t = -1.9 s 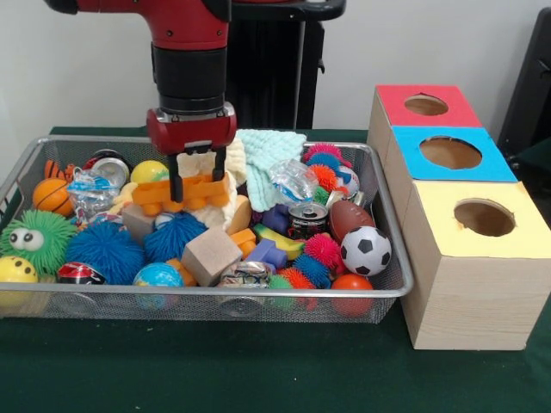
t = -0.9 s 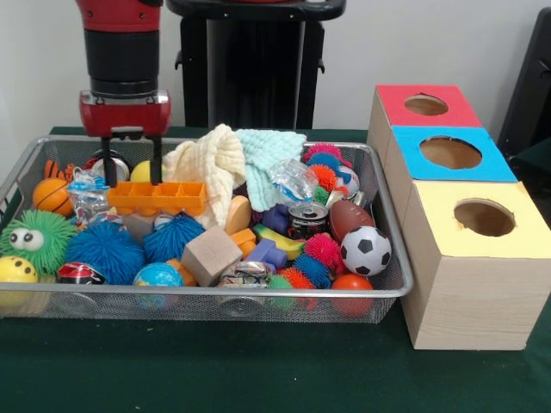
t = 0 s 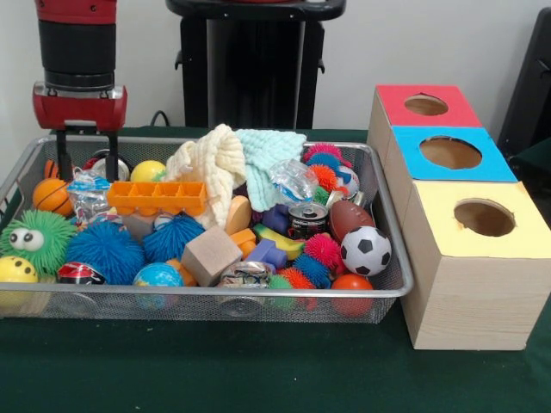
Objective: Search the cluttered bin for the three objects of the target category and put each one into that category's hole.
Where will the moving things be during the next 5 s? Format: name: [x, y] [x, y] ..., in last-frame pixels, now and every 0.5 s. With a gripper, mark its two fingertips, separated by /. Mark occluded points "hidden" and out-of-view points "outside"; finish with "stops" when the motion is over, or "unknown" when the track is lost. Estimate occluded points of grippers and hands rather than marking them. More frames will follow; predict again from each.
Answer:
small orange basketball: [53, 198] [53, 198] [53, 198] [53, 198] [53, 198] [53, 198] [53, 198] [53, 198] [55, 199] [60, 200] [66, 201]
gripper: [101, 181]/[67, 181] [114, 194]/[80, 194] [105, 194]/[72, 193] [84, 189]/[51, 184] [67, 186]/[36, 177] [66, 186]/[36, 177] [65, 189]/[38, 180] [55, 188]/[30, 179] [73, 187]/[50, 180] [79, 188]/[56, 182] [94, 189]/[71, 184]

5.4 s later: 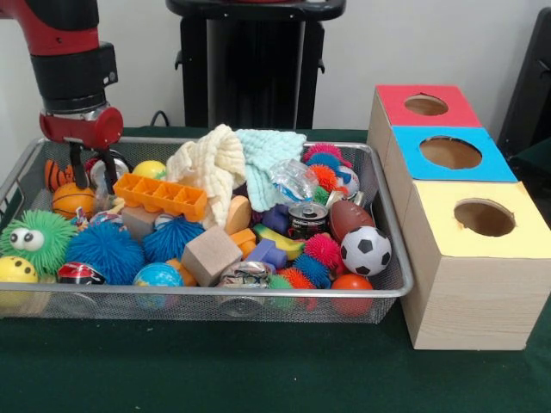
long orange toy brick: [160, 196] [168, 199] [169, 199] [177, 198] [189, 194] [188, 197] [187, 198] [182, 199] [176, 200] stops
small orange basketball: [73, 202] [71, 203] [69, 203] [63, 203] [52, 205] stops
wooden cube: [140, 224] [140, 222] [141, 221] [143, 218] [145, 218] [144, 219] [141, 222] [135, 225] [130, 228] [128, 228] [125, 228]
gripper: [106, 193]/[83, 190] [113, 196]/[90, 192] [115, 196]/[91, 193] [133, 200]/[108, 198] [146, 206]/[121, 204] [144, 212]/[118, 210] [140, 216]/[113, 214] [131, 220]/[104, 218] [123, 223]/[95, 220] [122, 222]/[95, 220] [117, 221]/[89, 219]

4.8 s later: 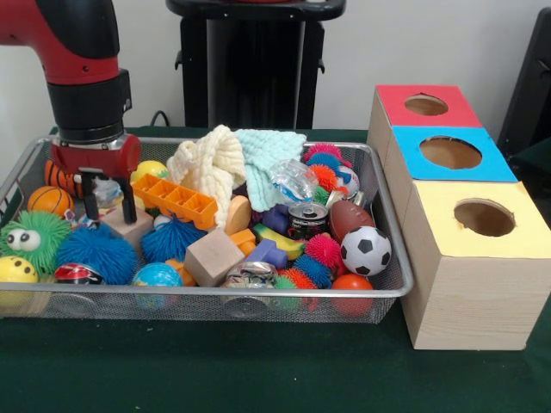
gripper: [120, 222]/[92, 220] [116, 221]/[88, 219] [115, 220]/[87, 218] [114, 220]/[87, 218] [113, 221]/[85, 219] [94, 221]/[94, 221] [88, 221]/[88, 221] [89, 222]/[89, 222] [96, 231]/[96, 231] [103, 251]/[103, 251] [103, 258]/[103, 258]

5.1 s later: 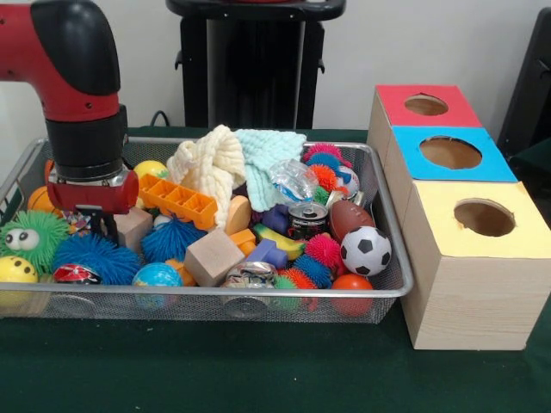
long orange toy brick: [175, 200] [175, 200] [175, 200] [175, 200] [170, 196] [167, 195] [164, 196] [170, 195] stops
wooden cube: [129, 226] [129, 226] [133, 224] [140, 218] [148, 213] [146, 213] [147, 213] [153, 212] stops
gripper: [103, 258]/[103, 258] [102, 257]/[102, 257] [98, 248]/[98, 248] [111, 226]/[111, 226] [117, 213]/[117, 213] [116, 212]/[116, 212] [116, 212]/[116, 212] [125, 222]/[100, 218] [126, 221]/[101, 218] [126, 221]/[101, 218] [123, 217]/[97, 214]

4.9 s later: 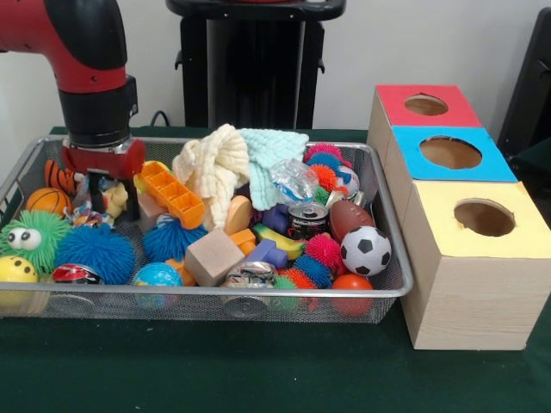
crushed clear plastic bottle: [92, 187] [90, 182] [93, 176] stops
multicolored patterned cloth: [88, 216] [89, 206] [85, 198] [84, 191] [80, 195] [78, 197] [75, 200] [71, 201] stops
gripper: [124, 219]/[99, 216] [116, 207]/[91, 204] [107, 194]/[82, 190] [94, 178]/[69, 173] [84, 176]/[79, 175] [78, 178]/[78, 178] [75, 178]/[75, 178] [61, 171]/[61, 171] [51, 156]/[51, 156] [50, 151]/[50, 151] [72, 139]/[50, 135]

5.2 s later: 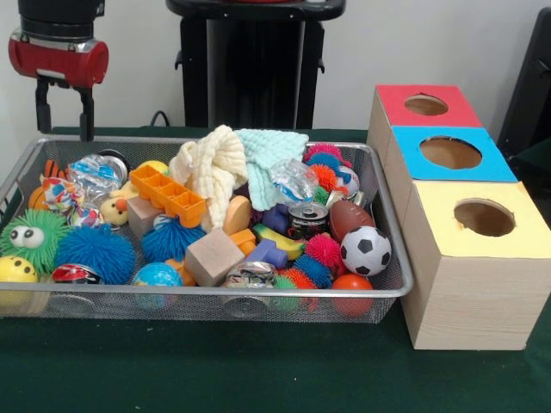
gripper: [75, 139]/[43, 133] [80, 142]/[48, 136] [83, 160]/[51, 156] [84, 195]/[52, 192] [94, 219]/[61, 218] [97, 231]/[64, 230] [80, 231]/[47, 230] [43, 210]/[11, 208] [51, 200]/[20, 198] [65, 197]/[34, 196] [78, 198]/[48, 197]

